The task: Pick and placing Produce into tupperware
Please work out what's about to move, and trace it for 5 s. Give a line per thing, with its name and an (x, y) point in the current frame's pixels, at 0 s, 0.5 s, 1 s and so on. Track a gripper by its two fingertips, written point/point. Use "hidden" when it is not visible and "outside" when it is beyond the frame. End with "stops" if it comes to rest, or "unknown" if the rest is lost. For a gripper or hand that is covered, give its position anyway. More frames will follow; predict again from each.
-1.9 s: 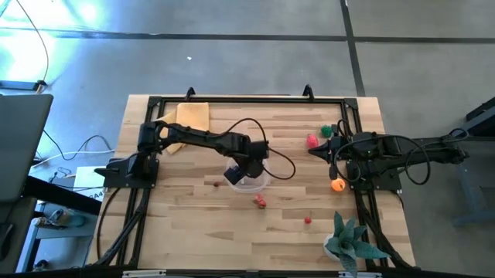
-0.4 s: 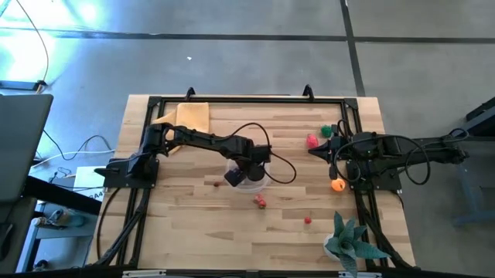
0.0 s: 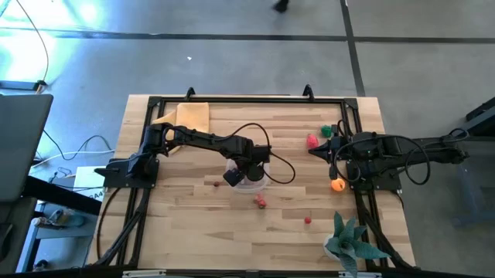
robot's left gripper: (253, 169)/(244, 177) (254, 168)/(245, 176) (257, 167)/(249, 176) (257, 167)/(249, 177) (257, 167)/(249, 176) (255, 167)/(247, 176) (254, 168)/(246, 178) (255, 166)/(244, 179) (255, 166)/(243, 179) (257, 159)/(244, 172) (256, 137)/(245, 151)

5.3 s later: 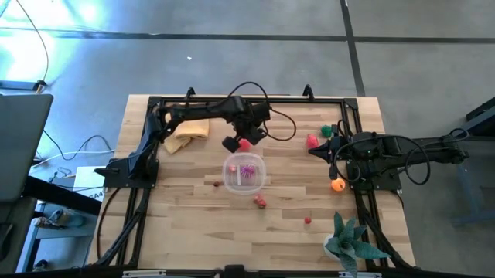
robot's left gripper: (252, 133)/(239, 146) (248, 137)/(236, 149) (251, 137)/(239, 150) (251, 139)/(239, 151) (251, 139)/(240, 151) (250, 139)/(239, 152) (249, 140)/(241, 150) (248, 141)/(241, 149) (249, 140)/(242, 148) (250, 134)/(242, 143) (247, 143)/(238, 153)

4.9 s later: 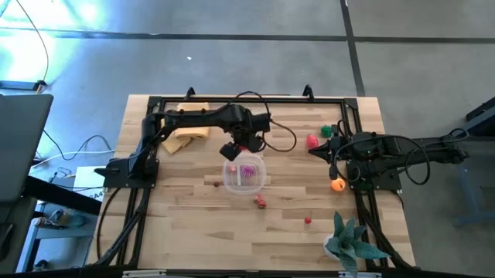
round red fruit: (242, 147) (240, 166) (237, 175) stops
robot's left gripper: (247, 140)/(239, 150) (243, 157)/(234, 168) (239, 166)/(232, 177) (239, 169)/(232, 180) (240, 168)/(232, 179) (229, 156)/(223, 170) (212, 159)/(211, 174) (211, 174)/(209, 189) (215, 176)/(214, 190) (216, 178)/(215, 191) (219, 180)/(217, 194)

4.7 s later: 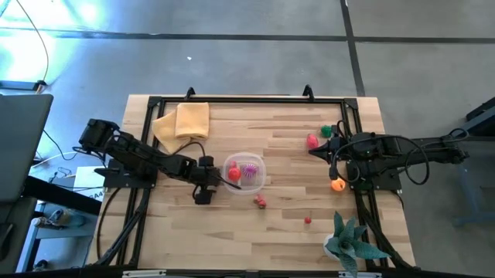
robot's left gripper: (217, 178)/(216, 192) (218, 181)/(217, 194) (218, 183)/(217, 191) (217, 184)/(217, 189) (217, 184)/(217, 188) (215, 177)/(215, 181) (222, 167)/(221, 171) (233, 177)/(232, 180) (238, 180)/(236, 184) stops

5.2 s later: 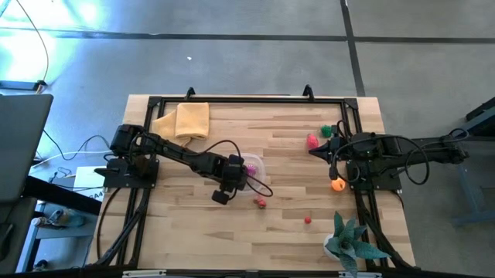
robot's left gripper: (237, 183)/(236, 186) (236, 181)/(234, 187) (242, 174)/(239, 180) (251, 187)/(245, 192) (264, 196)/(257, 200) (262, 200)/(256, 204) (262, 203)/(256, 206) (264, 206)/(257, 208) (265, 205)/(258, 207) stops

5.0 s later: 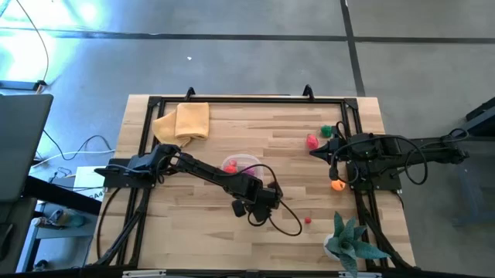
robot's left gripper: (267, 202)/(260, 205) (267, 201)/(261, 205) (268, 202)/(257, 208) (266, 207)/(257, 211) (267, 206)/(258, 210) (266, 206)/(257, 210) (265, 206)/(259, 209) (267, 202)/(260, 206) (258, 185)/(252, 189) (252, 179)/(246, 184) (250, 179)/(244, 184)

